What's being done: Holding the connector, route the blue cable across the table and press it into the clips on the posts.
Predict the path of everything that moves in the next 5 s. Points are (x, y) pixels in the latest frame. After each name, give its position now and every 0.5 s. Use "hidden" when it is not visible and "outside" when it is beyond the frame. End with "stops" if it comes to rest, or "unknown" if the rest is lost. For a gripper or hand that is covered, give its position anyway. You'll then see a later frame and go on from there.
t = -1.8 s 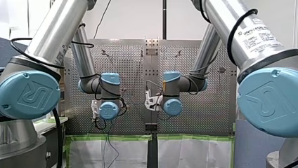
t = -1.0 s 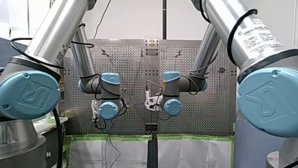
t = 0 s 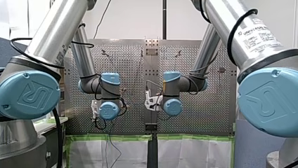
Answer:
thin blue cable with connector: (109, 135) (109, 135) (109, 135) (109, 135) (109, 135) (109, 135) (109, 135) (109, 136) (108, 136) (107, 135) (104, 130)
robot's left gripper: (121, 101) (121, 101) (121, 101) (121, 101) (121, 101) (121, 101) (121, 101) (121, 101) (119, 107) (119, 107) (113, 97)
robot's right gripper: (159, 100) (159, 100) (159, 100) (159, 100) (159, 100) (159, 100) (159, 107) (159, 113) (159, 113) (159, 112) (150, 93)

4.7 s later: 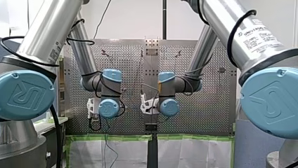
thin blue cable with connector: (106, 135) (103, 126) (100, 118) (98, 109) (92, 102) (89, 99) (91, 97) (87, 96) (90, 97) stops
robot's left gripper: (118, 103) (109, 91) (100, 79) (103, 67) (100, 57) (102, 56) (97, 50) (96, 51) (98, 51) (98, 50) (95, 52)
robot's right gripper: (155, 105) (148, 85) (143, 67) (138, 68) (134, 62) (131, 55) (130, 52) stops

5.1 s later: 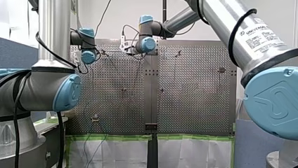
thin blue cable with connector: (90, 99) (87, 99) (89, 99) (90, 100) (95, 102) (97, 102) (99, 97) (99, 95) (99, 97) stops
robot's left gripper: (95, 51) (96, 55) (94, 53) (91, 58) (93, 62) (96, 62) (102, 49) (107, 46) (110, 50) (114, 52) (113, 55)

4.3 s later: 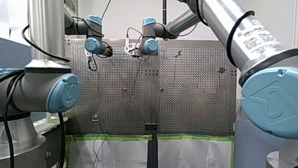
thin blue cable with connector: (99, 97) (99, 98) (99, 98) (98, 98) (96, 100) (95, 108) (97, 114) (99, 115) stops
robot's left gripper: (112, 51) (114, 54) (113, 55) (111, 56) (111, 54) (116, 71) (113, 83) (116, 86) (117, 90) (115, 90) (114, 92)
robot's right gripper: (134, 54) (134, 55) (134, 55) (135, 55) (134, 61) (135, 67) (138, 78) (139, 88) (140, 88) (141, 89) (144, 89)

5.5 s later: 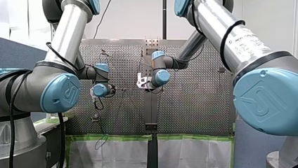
thin blue cable with connector: (100, 113) (100, 112) (100, 110) (99, 109) (100, 108) (100, 102) (103, 98) (106, 94) (107, 92) stops
robot's left gripper: (114, 89) (116, 90) (115, 90) (112, 89) (108, 96) (114, 91) (120, 89) (131, 82) (133, 87) (134, 90) (133, 90)
robot's right gripper: (147, 89) (147, 91) (150, 92) (151, 92) (151, 91) (150, 92) (151, 92) (152, 92) stops

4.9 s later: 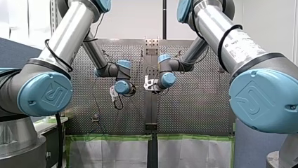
thin blue cable with connector: (108, 91) (108, 91) (109, 90) (109, 88) (110, 84) (111, 80) (114, 77) stops
robot's left gripper: (133, 89) (134, 92) (132, 92) (132, 85) (131, 77) (135, 65) (136, 51) (137, 52) (134, 54) (135, 56) (134, 57)
robot's right gripper: (153, 91) (154, 91) (154, 91) (154, 85) (157, 73) (158, 63) (157, 48) (158, 51) (159, 52) (160, 52) (164, 54)

